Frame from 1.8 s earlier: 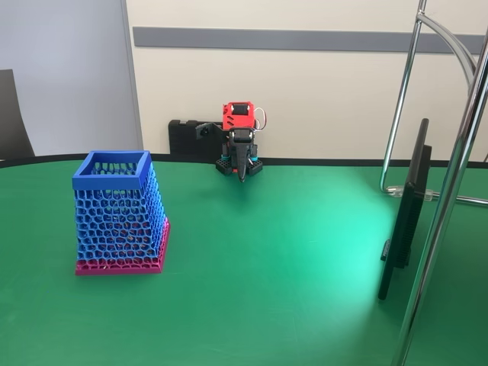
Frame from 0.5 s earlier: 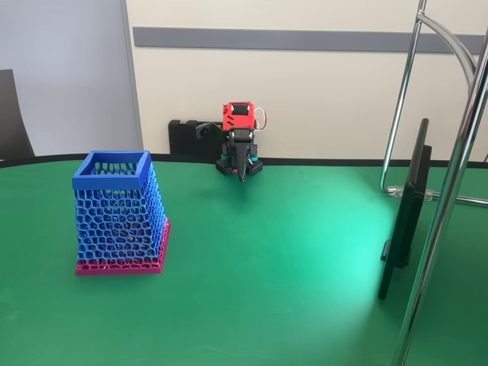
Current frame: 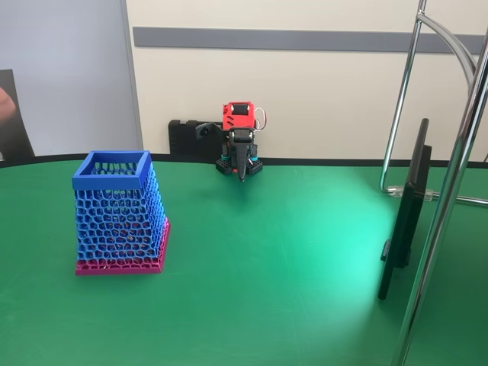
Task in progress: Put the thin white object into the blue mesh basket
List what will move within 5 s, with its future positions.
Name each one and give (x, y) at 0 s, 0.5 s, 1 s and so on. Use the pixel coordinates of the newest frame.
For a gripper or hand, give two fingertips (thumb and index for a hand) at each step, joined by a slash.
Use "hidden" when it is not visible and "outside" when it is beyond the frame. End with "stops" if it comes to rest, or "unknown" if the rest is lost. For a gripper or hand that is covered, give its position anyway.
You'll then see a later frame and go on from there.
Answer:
thin white stem with round head: hidden hidden hidden hidden (219, 206) (231, 225) stops
black robot gripper: (242, 181)/(242, 178) (242, 181)/(242, 178) (242, 181)/(242, 178) (242, 181)/(242, 178) (242, 181)/(242, 178) (242, 181)/(242, 178) (239, 162)/(239, 161) (240, 165)/(241, 163) (240, 187)/(241, 185) (233, 208)/(236, 208) (233, 221)/(240, 220)
human hand: outside outside outside outside (209, 197)/(214, 199) (15, 149)/(32, 152) outside outside outside outside outside

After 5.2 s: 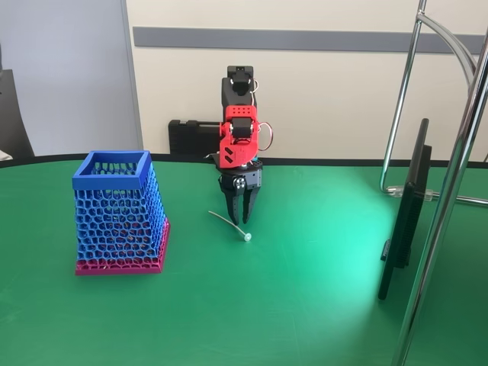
thin white stem with round head: (231, 225) (231, 225) (231, 225) (231, 225) (231, 225) (230, 225) (230, 219) (231, 210) (163, 133) (143, 137) (145, 155)
black robot gripper: (236, 225)/(246, 223) (237, 232)/(246, 230) (239, 236)/(248, 234) (240, 237)/(248, 235) (241, 237)/(248, 235) (243, 236)/(248, 235) (251, 227)/(254, 225) (262, 212)/(265, 210) (193, 130)/(196, 133) (157, 130)/(160, 134) (154, 149)/(158, 152)

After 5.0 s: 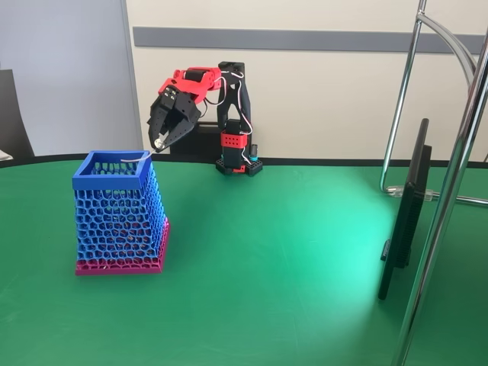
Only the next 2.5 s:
thin white stem with round head: (145, 155) (138, 155) (117, 185) (118, 204) (119, 223) (120, 242)
black robot gripper: (154, 149)/(158, 152) (145, 148)/(149, 151) (127, 136)/(137, 143) (160, 148)/(168, 152) (194, 159)/(199, 160) (228, 171)/(230, 169)

